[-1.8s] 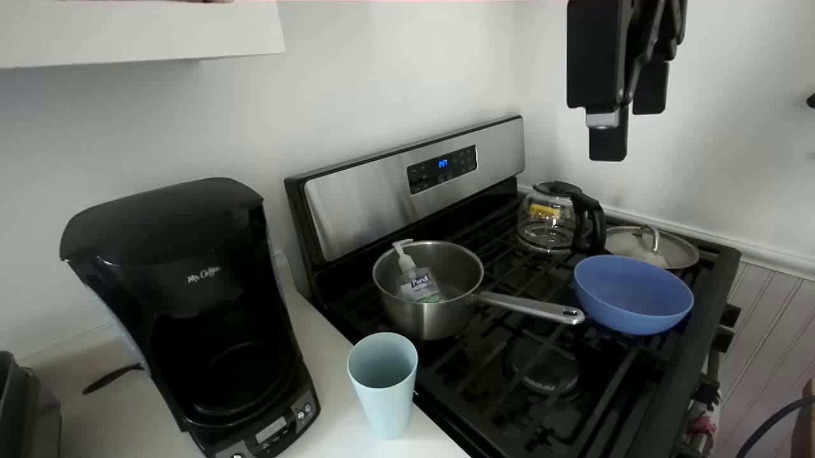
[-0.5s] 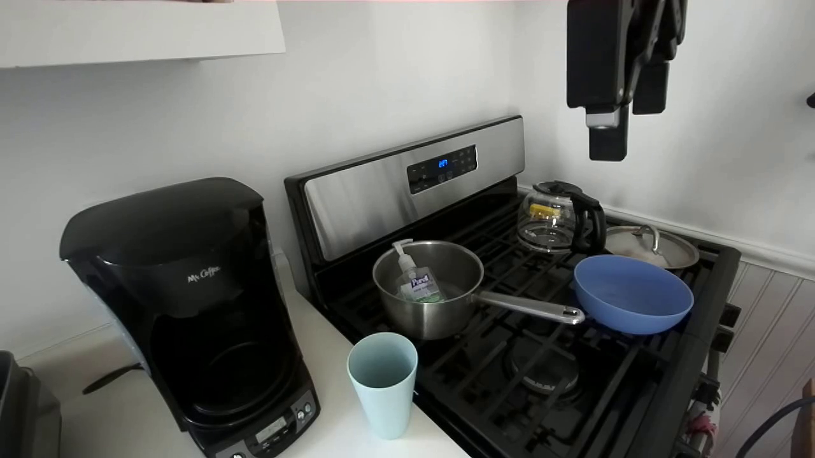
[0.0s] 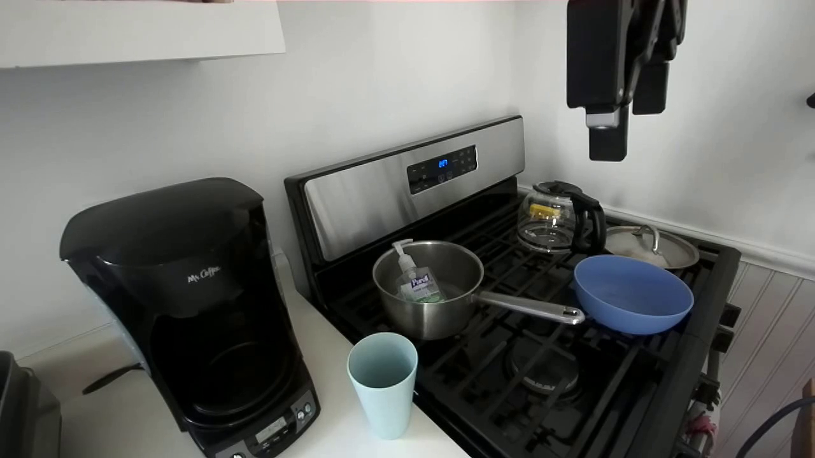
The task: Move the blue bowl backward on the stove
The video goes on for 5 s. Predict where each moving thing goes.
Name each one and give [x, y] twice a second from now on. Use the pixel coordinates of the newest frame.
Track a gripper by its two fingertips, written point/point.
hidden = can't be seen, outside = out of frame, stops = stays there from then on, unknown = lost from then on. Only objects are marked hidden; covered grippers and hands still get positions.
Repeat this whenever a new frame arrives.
gripper: [648, 109]/[609, 151] [648, 109]/[609, 151] [648, 109]/[609, 151] [660, 94]/[604, 125] [727, 113]/[650, 135] [754, 147]/[667, 167] [699, 195]/[626, 198] [654, 238]/[593, 232] [651, 245]/[590, 239] [631, 277]/[574, 271] [608, 292]/[560, 285]

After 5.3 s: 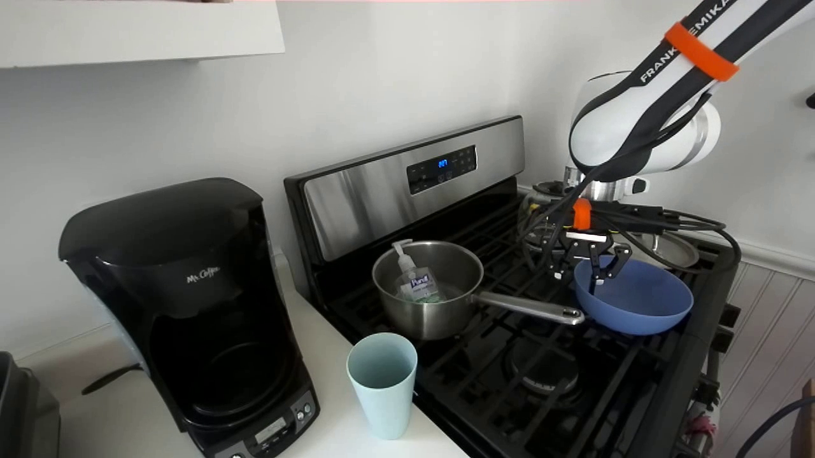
blue bowl: [633, 294] [640, 297] [683, 282] [695, 267] [662, 259] [608, 249] [576, 239] [547, 238] [530, 238] [517, 238] [503, 238]
gripper: [592, 295]/[563, 290] [581, 292]/[577, 292] [627, 287]/[624, 287] [637, 281]/[635, 282] [625, 282]/[623, 284] [594, 270]/[593, 272] [573, 260]/[573, 262] [549, 259]/[549, 261] [528, 256]/[528, 258] [511, 258]/[511, 259] [507, 259]/[507, 261]

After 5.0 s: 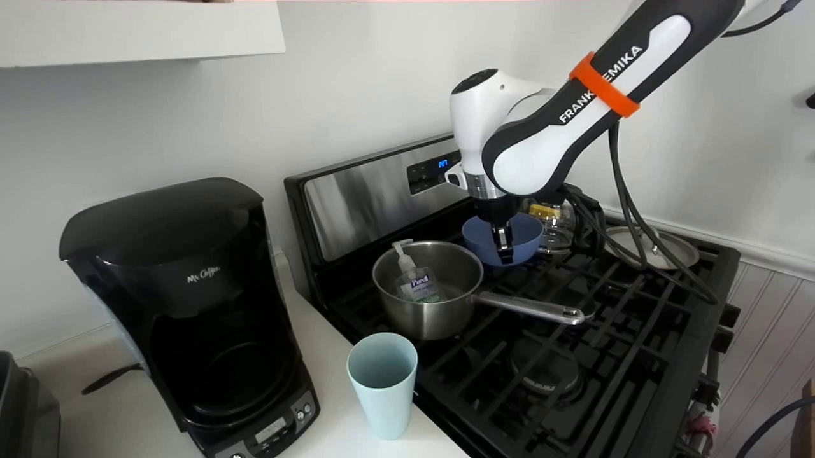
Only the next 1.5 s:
blue bowl: [503, 238] [492, 237] [486, 239] [486, 242]
gripper: [507, 259]/[507, 261] [496, 256]/[496, 258] [491, 255]/[492, 263] [492, 232]/[493, 255]

